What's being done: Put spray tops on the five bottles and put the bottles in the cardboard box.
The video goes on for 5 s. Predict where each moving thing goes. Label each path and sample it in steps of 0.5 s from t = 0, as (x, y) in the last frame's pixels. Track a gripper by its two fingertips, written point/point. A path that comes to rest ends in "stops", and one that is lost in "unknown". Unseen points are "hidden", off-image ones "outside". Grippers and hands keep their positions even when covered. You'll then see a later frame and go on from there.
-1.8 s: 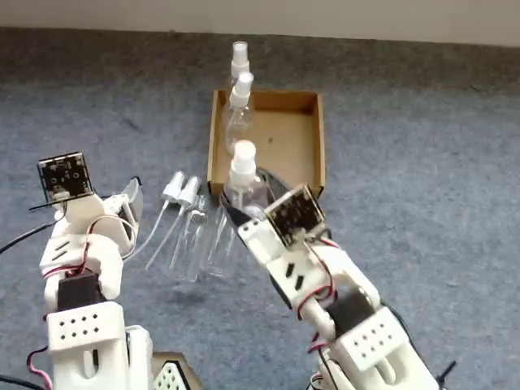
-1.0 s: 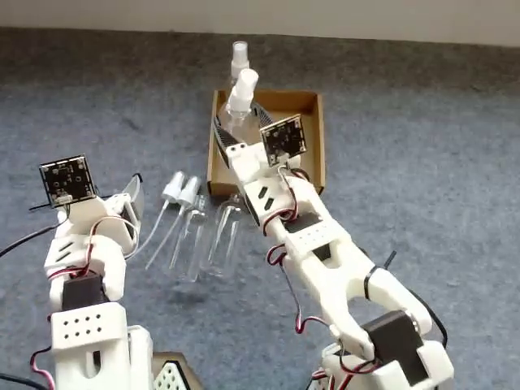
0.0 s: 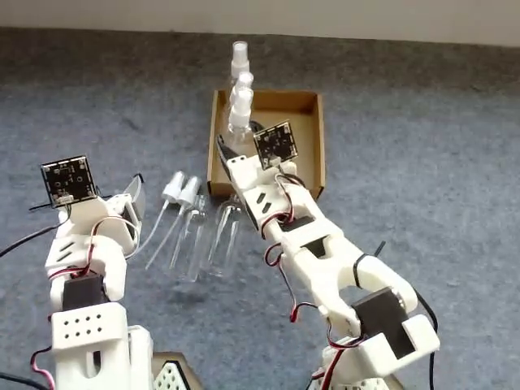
clear bottle with white spray top: (238, 135) (232, 135) (233, 138) (235, 141) (236, 143) (236, 145) (237, 144) (234, 149) stops
right gripper: (219, 136)/(252, 122) (213, 139)/(246, 124) (214, 141)/(248, 126) (217, 144)/(250, 129) (218, 147)/(251, 131) (218, 148)/(250, 132) (215, 144)/(253, 126) (215, 147)/(251, 128) (212, 176)/(248, 158) (209, 205)/(244, 187) (210, 231)/(245, 219)

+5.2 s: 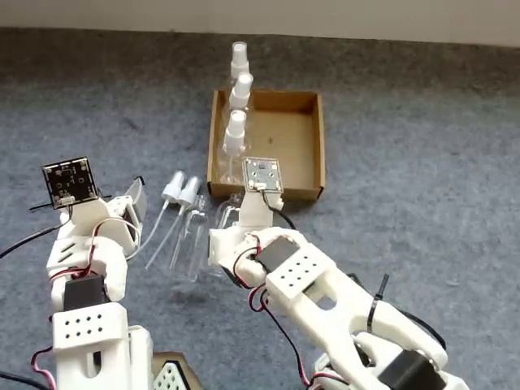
clear plastic bottle: (224, 238) (226, 236) (243, 245) (306, 278) (399, 246) (418, 240) (422, 241) hidden hidden hidden hidden
left gripper: (134, 181)/(141, 177) (134, 181)/(141, 177) (134, 181)/(141, 177) (134, 181)/(141, 177) (134, 181)/(141, 177) (134, 181)/(141, 177) (134, 181)/(142, 177) (136, 181)/(145, 177) (136, 181)/(145, 177) (135, 180)/(153, 178) (137, 180)/(162, 180)
right gripper: (212, 241)/(247, 232) (212, 248)/(245, 243) (233, 263)/(259, 256) (303, 298)/(326, 284) (389, 268)/(415, 254) (408, 257)/(433, 245) (410, 247)/(435, 237) (408, 248)/(433, 239) (405, 248)/(431, 238) (380, 227)/(411, 218) (356, 213)/(391, 205)

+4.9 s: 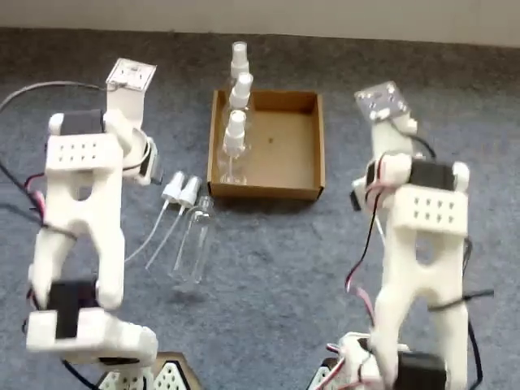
clear plastic bottle: hidden hidden (345, 240) (345, 239) (302, 230) (297, 240) (292, 237) stops
white spray top with tube: (162, 209) (162, 210) (157, 208) (130, 188) (101, 142) (184, 126) (280, 110) (302, 115) (316, 140) (315, 135) (310, 136)
left gripper: (134, 179)/(159, 179) (148, 184)/(174, 184) (157, 187)/(181, 187) (132, 172)/(144, 173) (101, 110)/(124, 110) (179, 90)/(213, 95) (282, 70)/(314, 79) (304, 76)/(336, 86) (323, 103)/(352, 114) (322, 97)/(351, 109) (317, 98)/(346, 110)
right gripper: (360, 210)/(395, 202) (339, 225)/(376, 214) (322, 238)/(359, 224) (322, 236)/(360, 223) (280, 225)/(317, 208) (273, 234)/(309, 215) (268, 229)/(304, 211) (264, 230)/(299, 212) stops

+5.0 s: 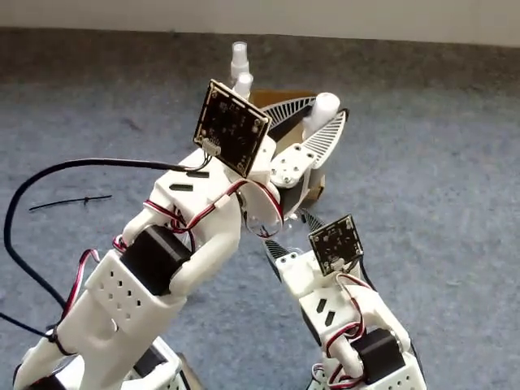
clear plastic bottle: (288, 237) (292, 232) (299, 223) (299, 221) (299, 221) (299, 221) (304, 213) (313, 177) (262, 170) (258, 177) (246, 182)
white spray top with tube: (310, 136) (292, 145) (302, 176) (300, 182) (300, 184) (300, 186) (307, 179) (324, 141) (272, 121) (266, 135) (256, 143)
left gripper: (317, 98)/(346, 110) (292, 110)/(318, 120) (297, 149)/(323, 159) (279, 157)/(326, 184) (242, 126)/(299, 153) (236, 133)/(293, 159) (218, 145)/(275, 172) (169, 173)/(223, 198) (181, 171)/(234, 199) (193, 180)/(252, 216) (189, 193)/(251, 232)
right gripper: (262, 231)/(300, 210) (267, 227)/(307, 206) (276, 214)/(320, 195) (276, 206)/(322, 191) (275, 202)/(320, 188) (275, 202)/(320, 188) (281, 194)/(327, 182) (294, 157)/(343, 153) (241, 149)/(293, 140) (237, 157)/(284, 145) (227, 163)/(273, 151)

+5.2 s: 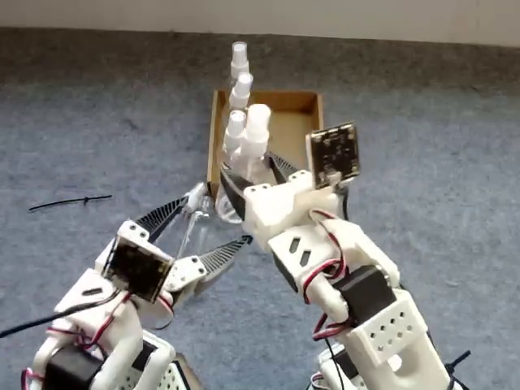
clear plastic bottle: (240, 184) (248, 190) (303, 154) (307, 126) (298, 101) (292, 82) (294, 86) (294, 91) (297, 96) (299, 100) (300, 103)
white spray top with tube: (253, 146) (262, 161) (308, 120) (311, 94) (303, 70) (297, 53) (298, 58) (298, 63) (301, 67) (306, 72) (305, 76)
left gripper: (188, 198)/(251, 238) (184, 191)/(243, 228) (184, 194)/(245, 230) (185, 196)/(245, 231) (186, 197)/(245, 233) stops
right gripper: (223, 165)/(268, 153) (229, 178)/(280, 163) (282, 138)/(328, 133) (287, 110)/(329, 108) (281, 85)/(318, 83) (276, 66)/(310, 65) (278, 70)/(312, 68) (277, 75)/(312, 74) (280, 79)/(315, 79) (283, 82)/(321, 83) (285, 97)/(327, 96)

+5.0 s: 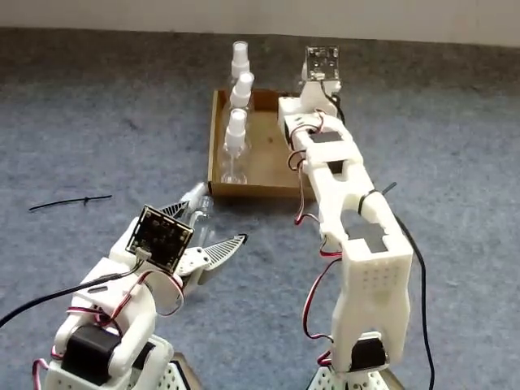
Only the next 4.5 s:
left gripper: (188, 202)/(246, 236) (188, 202)/(246, 236) (188, 202)/(246, 236) (150, 195)/(208, 222) (55, 177)/(114, 187) (6, 185)/(53, 178) (0, 199)/(25, 187) (0, 198)/(14, 187) stops
right gripper: (285, 97)/(327, 96) (287, 79)/(334, 78) (290, 61)/(341, 60) (266, 74)/(321, 69) (205, 134)/(261, 118) (189, 176)/(238, 159) (184, 225)/(225, 209) (172, 245)/(210, 231) (169, 244)/(205, 234) (178, 261)/(208, 253)

